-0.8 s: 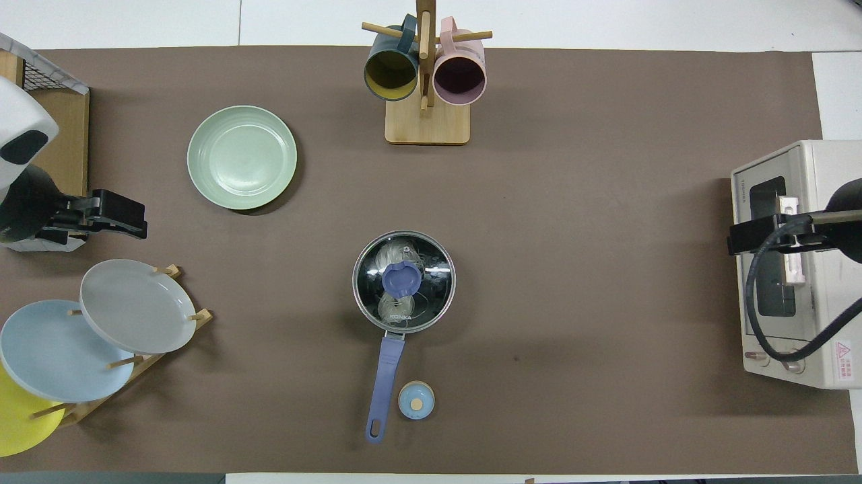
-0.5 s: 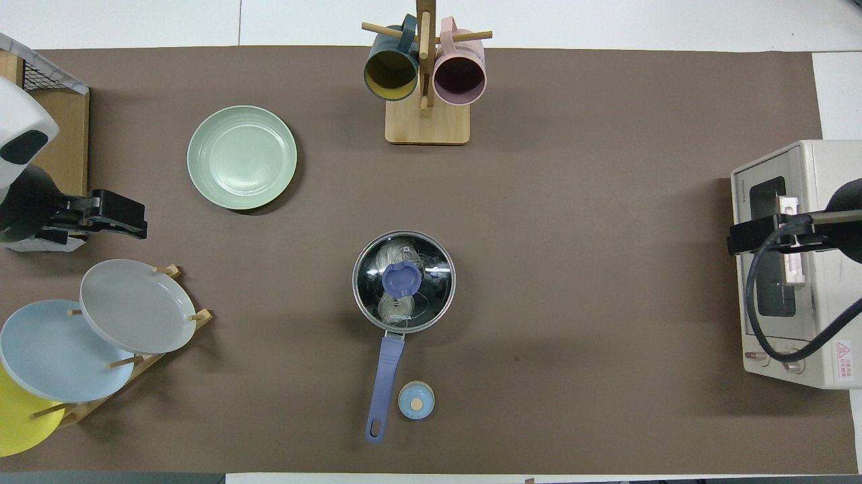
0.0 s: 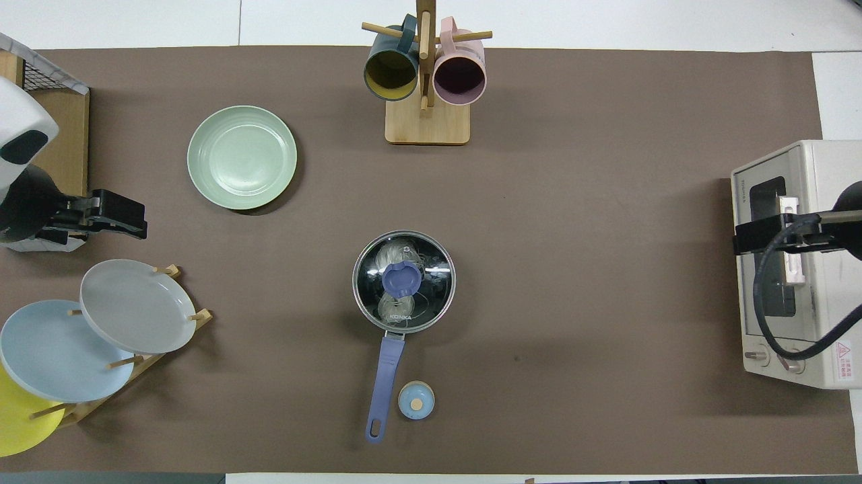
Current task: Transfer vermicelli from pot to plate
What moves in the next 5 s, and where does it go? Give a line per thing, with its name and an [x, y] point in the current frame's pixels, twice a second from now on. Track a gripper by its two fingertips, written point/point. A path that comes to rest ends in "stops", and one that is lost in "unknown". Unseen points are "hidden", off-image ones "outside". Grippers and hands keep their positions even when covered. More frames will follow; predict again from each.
glass pot lid with blue knob: [404, 281] [404, 281] [404, 281] [404, 281] hidden [404, 281] [404, 281] [408, 275] [420, 251] [470, 223] [531, 202]
robot's left gripper: [138, 228]/[63, 234] [138, 228]/[63, 234] [138, 228]/[63, 234] [135, 227]/[60, 234] [133, 227]/[58, 234] [132, 224]/[57, 231] [129, 223]/[54, 231] [127, 223]/[52, 231] [129, 217]/[54, 225] [204, 222]/[132, 225] [339, 252]/[278, 250]
robot's right gripper: [820, 242]/[739, 246] [703, 243]/[629, 243] [507, 251]/[440, 245] [442, 262]/[380, 254] [435, 282]/[376, 278] [427, 281]/[372, 281] [425, 284]/[372, 284] [419, 281]/[384, 281] [433, 256]/[407, 256] [484, 226]/[459, 228] [574, 196]/[550, 200]

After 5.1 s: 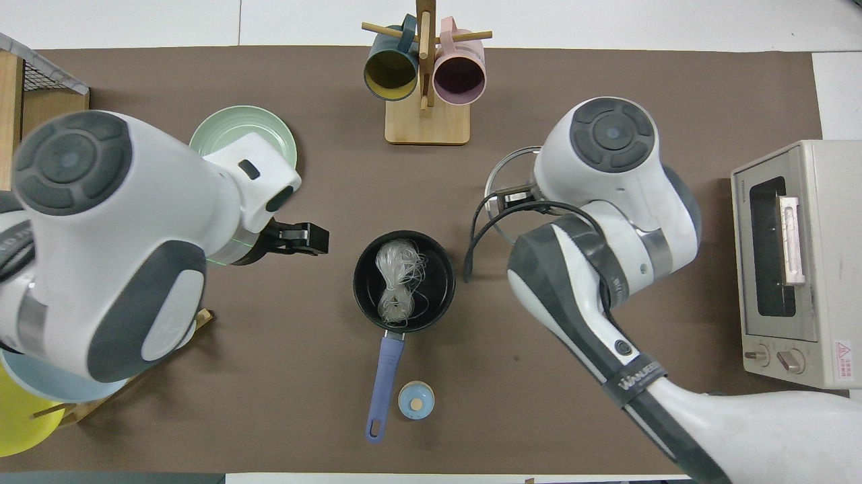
glass pot lid with blue knob: [539, 199] [593, 215] [595, 226] [591, 233] stops
white vermicelli bundle: [399, 280] [399, 280] hidden hidden [401, 280] [349, 243] [281, 205] [229, 168] [240, 163] stops
robot's left gripper: [357, 255]/[296, 254] [419, 283]/[368, 278] [428, 289]/[380, 284] [425, 289]/[388, 285] [411, 282]/[398, 281] [389, 266]/[375, 265] [254, 198]/[239, 198] [225, 168]/[213, 167] [241, 166]/[230, 164] [243, 157]/[205, 152] [172, 161]/[110, 159]
robot's right gripper: [582, 194]/[558, 198] [603, 216]/[581, 220] [606, 231]/[582, 235] [620, 225]/[573, 233] [679, 200]/[619, 207] [762, 197]/[688, 198] [789, 206]/[711, 205] [809, 230]/[731, 228] [810, 219]/[735, 216] [813, 216]/[739, 212] [818, 216]/[744, 212]

